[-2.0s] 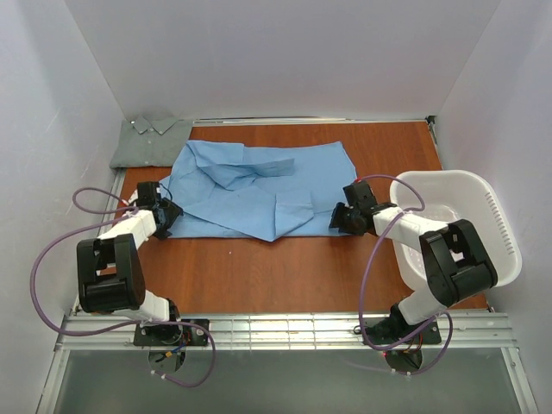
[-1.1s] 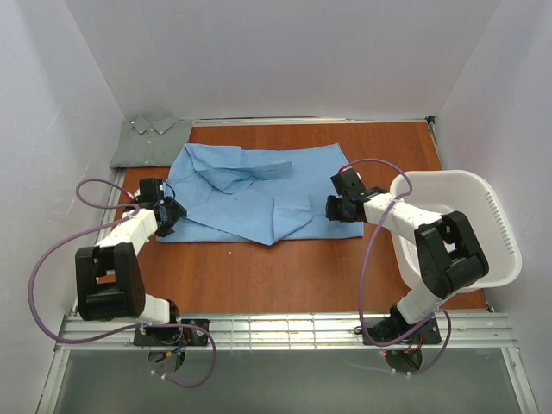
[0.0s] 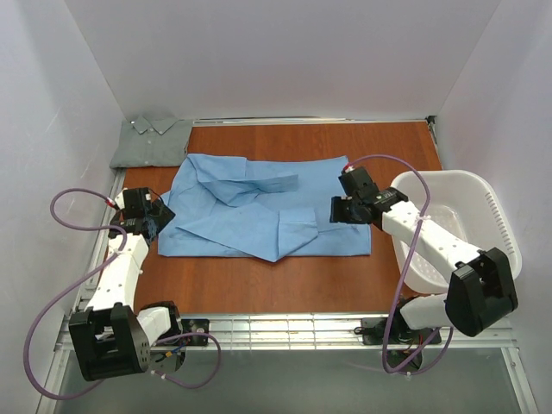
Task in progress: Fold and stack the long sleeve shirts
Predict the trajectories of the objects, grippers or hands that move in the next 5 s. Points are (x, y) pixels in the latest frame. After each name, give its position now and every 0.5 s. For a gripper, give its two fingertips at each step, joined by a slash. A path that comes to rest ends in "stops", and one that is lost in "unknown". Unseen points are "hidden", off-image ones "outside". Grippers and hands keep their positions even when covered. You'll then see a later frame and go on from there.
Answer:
robot's left gripper: (160, 240)/(177, 221) (169, 235)/(191, 221) (171, 233)/(193, 220) (171, 233)/(194, 220) (172, 232)/(194, 220) (172, 231)/(194, 219) (172, 231)/(194, 219) (171, 231)/(193, 219) (171, 231)/(193, 219) (189, 232)/(208, 220) (204, 233)/(217, 215)
robot's right gripper: (329, 219)/(342, 221) (280, 207)/(292, 206) (279, 215)/(289, 213) (278, 216)/(288, 215) (285, 217)/(285, 217) (283, 206)/(283, 206) (254, 169)/(254, 169) (217, 118)/(217, 118) (210, 127)/(210, 127) (247, 112)/(247, 112) (234, 106)/(234, 106)

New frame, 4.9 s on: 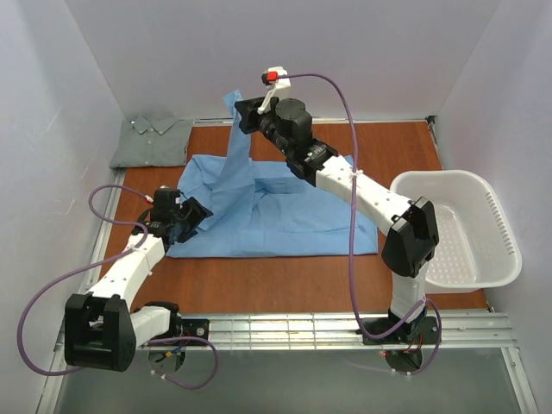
robot's left gripper: (202, 234)/(217, 218) (210, 230)/(220, 209) (213, 235)/(221, 213) (214, 227)/(218, 205) (206, 215)/(205, 194) (206, 219)/(203, 198) (206, 219)/(205, 199) (206, 220)/(207, 200) stops
robot's right gripper: (234, 100)/(234, 100) (239, 105)/(239, 105) (250, 92)/(250, 92) (247, 97)/(247, 97) (272, 136)/(272, 136) (312, 196)/(313, 195) (316, 224)/(331, 229) (271, 190)/(288, 188) (276, 217)/(287, 211) (291, 209)/(300, 201) (295, 211)/(297, 209)

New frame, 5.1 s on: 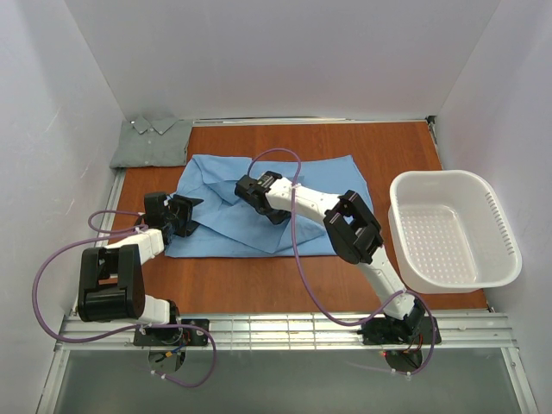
robot's left gripper: (206, 223)/(208, 203) (204, 221)/(206, 201) (202, 226)/(202, 205) (202, 227)/(202, 207) (202, 227)/(202, 206) (196, 218)/(203, 198) (184, 223)/(201, 208) (187, 225)/(206, 212) (188, 225)/(207, 212) (187, 225)/(206, 212) (184, 225)/(203, 212)
robot's right gripper: (297, 212)/(297, 212) (269, 166)/(269, 166) (280, 160)/(280, 160) (319, 208)/(319, 208) (327, 251)/(333, 255) (310, 236)/(324, 238) (304, 250)/(319, 251) (300, 253)/(312, 257) (309, 256)/(309, 256) (289, 205)/(289, 205) (229, 140)/(229, 140)

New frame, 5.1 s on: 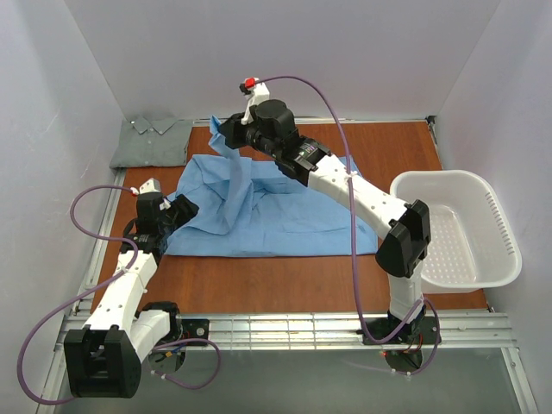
robot's left gripper: (183, 225)/(202, 212) (184, 224)/(202, 211) (202, 224)/(215, 215) (222, 232)/(233, 223) (215, 212)/(226, 203) (212, 201)/(223, 191) (209, 200)/(221, 190) (209, 222)/(220, 209) (210, 229)/(221, 216) (209, 225)/(220, 212) (208, 224)/(220, 211)
robot's right gripper: (215, 126)/(215, 126) (209, 100)/(209, 100) (230, 123)/(230, 123) (238, 108)/(238, 108) (252, 121)/(252, 121) (278, 149)/(278, 149) (308, 180)/(308, 180) (326, 200)/(326, 200) (339, 207)/(339, 207) (336, 188)/(336, 188) (347, 222)/(347, 222)

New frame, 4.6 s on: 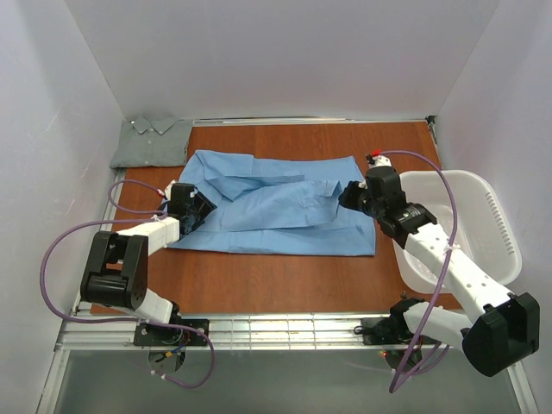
light blue long sleeve shirt: (271, 206) (270, 206) (270, 206) (270, 206) (270, 206) (268, 236) (266, 246) (266, 248) (266, 248) (265, 240) (265, 237)
robot's left gripper: (209, 224)/(220, 211) (208, 224)/(219, 212) (205, 227)/(217, 214) (202, 215)/(218, 201) (212, 230)/(228, 216) (208, 258)/(224, 242) (200, 241)/(218, 223) (200, 225)/(219, 208) (195, 229)/(216, 214) stops
robot's right gripper: (337, 194)/(337, 194) (350, 222)/(350, 222) (358, 226)/(358, 226) (342, 204)/(354, 205) (320, 226)/(330, 227) (324, 256)/(333, 255) (316, 251)/(329, 245) (288, 215)/(297, 204) (285, 218)/(287, 216) (290, 120)/(290, 120) (308, 145)/(328, 137)

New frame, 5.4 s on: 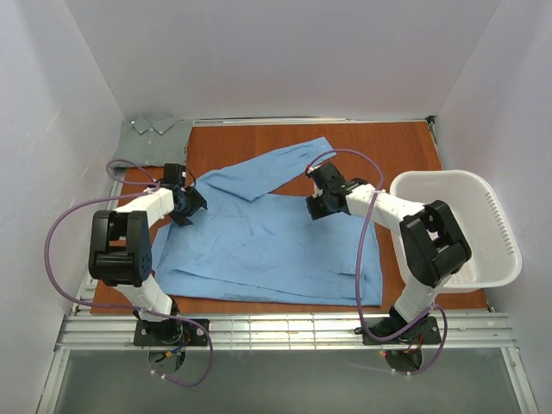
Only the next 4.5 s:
robot's left gripper: (197, 226)/(210, 213) (184, 249)/(196, 233) (171, 215)/(186, 195) (179, 218)/(187, 200) (180, 225)/(184, 208) (183, 222)/(185, 215) (183, 222)/(184, 218) (183, 223)/(185, 219) (184, 219)/(184, 219) (180, 212)/(180, 212)
robot's right gripper: (313, 215)/(323, 212) (313, 242)/(323, 239) (319, 198)/(337, 195) (329, 195)/(349, 192) (332, 196)/(351, 194) (333, 199)/(351, 197) (335, 193)/(350, 193) (338, 198)/(348, 198) (344, 197)/(344, 197) (348, 190)/(348, 190)

